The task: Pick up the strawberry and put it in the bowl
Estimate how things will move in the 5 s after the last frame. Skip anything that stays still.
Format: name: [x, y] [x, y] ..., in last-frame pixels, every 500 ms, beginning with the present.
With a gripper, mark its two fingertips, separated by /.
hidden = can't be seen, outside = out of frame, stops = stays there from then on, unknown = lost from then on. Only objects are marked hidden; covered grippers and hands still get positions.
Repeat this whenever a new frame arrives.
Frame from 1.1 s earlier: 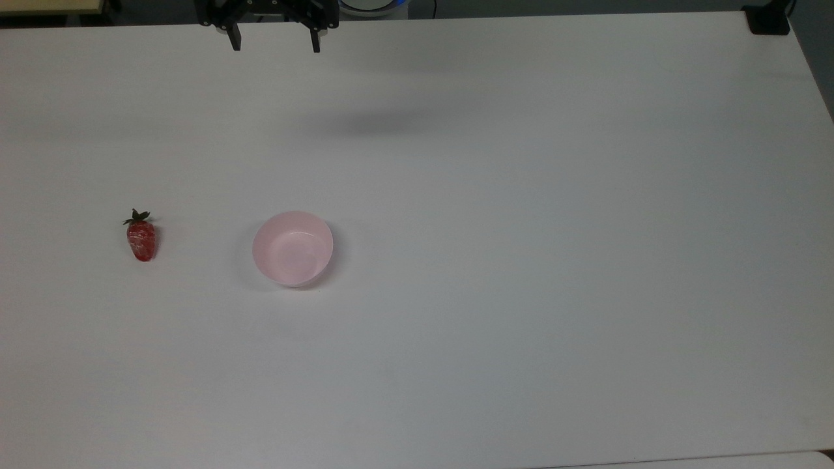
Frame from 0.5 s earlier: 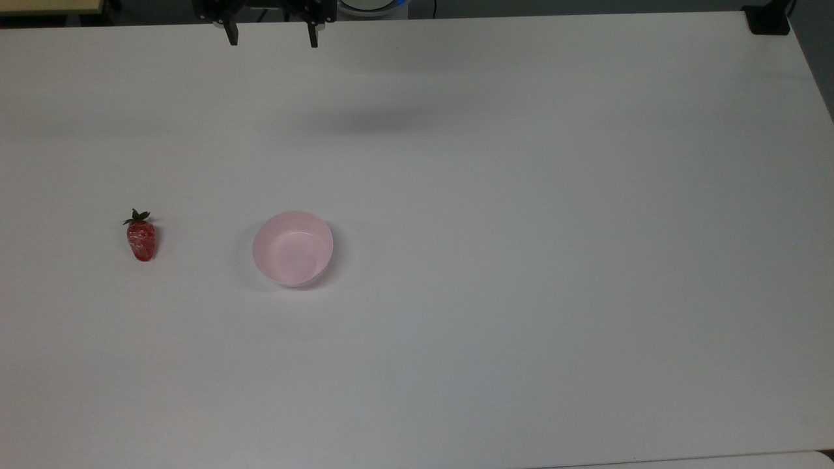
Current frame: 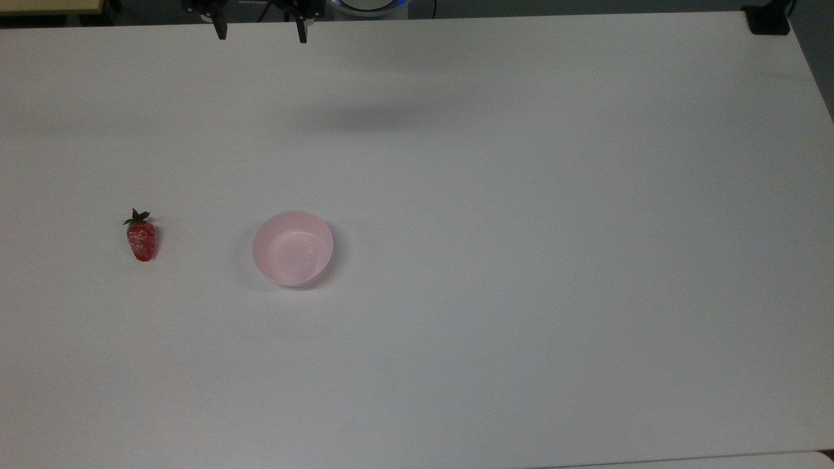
red strawberry: [141, 237] [141, 237] [141, 237] [141, 237] [141, 237] [141, 237] [138, 240] [133, 244] [149, 240] [269, 237] [304, 255]
gripper: [227, 35]/[300, 39] [185, 89]/[257, 97] [136, 200]/[199, 214] [106, 224]/[167, 233] [117, 232]/[173, 234] [127, 240]/[159, 241] [128, 242]/[155, 243] [124, 246]/[151, 247] [130, 244]/[160, 246] [259, 244]/[289, 242] [251, 239]/[311, 235]

